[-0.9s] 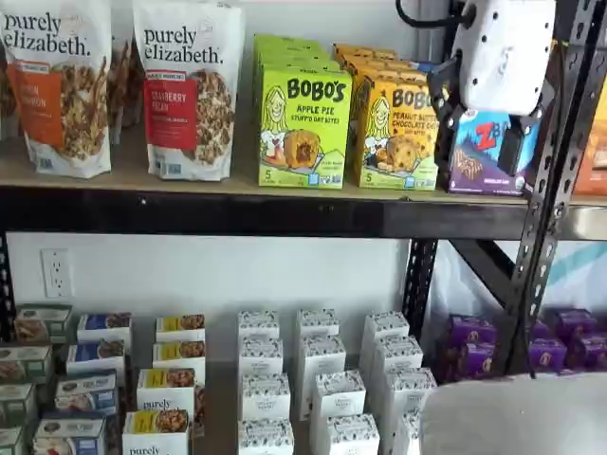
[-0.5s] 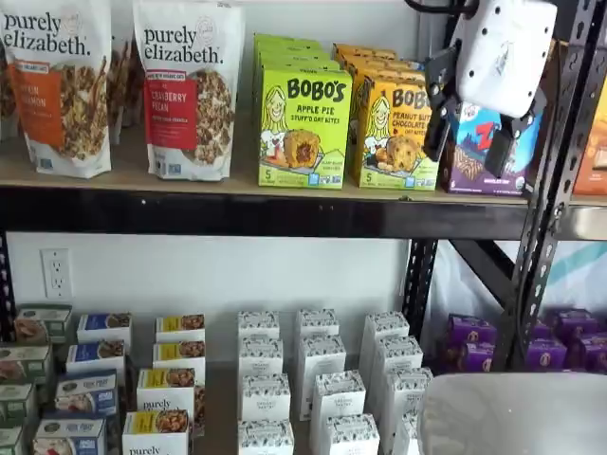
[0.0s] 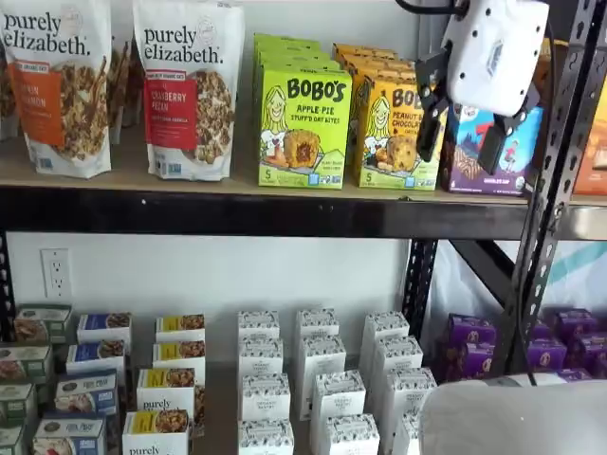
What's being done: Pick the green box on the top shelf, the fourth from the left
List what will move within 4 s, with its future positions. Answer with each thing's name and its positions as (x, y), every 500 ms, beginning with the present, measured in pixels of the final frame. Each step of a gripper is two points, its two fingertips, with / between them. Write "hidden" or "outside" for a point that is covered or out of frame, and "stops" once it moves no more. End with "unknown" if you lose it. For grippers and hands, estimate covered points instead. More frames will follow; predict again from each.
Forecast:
white gripper with black fingers: (425, 159)/(487, 173) (416, 156)/(478, 171) (404, 151)/(465, 165) (392, 145)/(453, 159) (380, 139)/(441, 153) (370, 132)/(430, 144) (360, 121)/(421, 132) (348, 105)/(409, 116) (337, 99)/(397, 107)

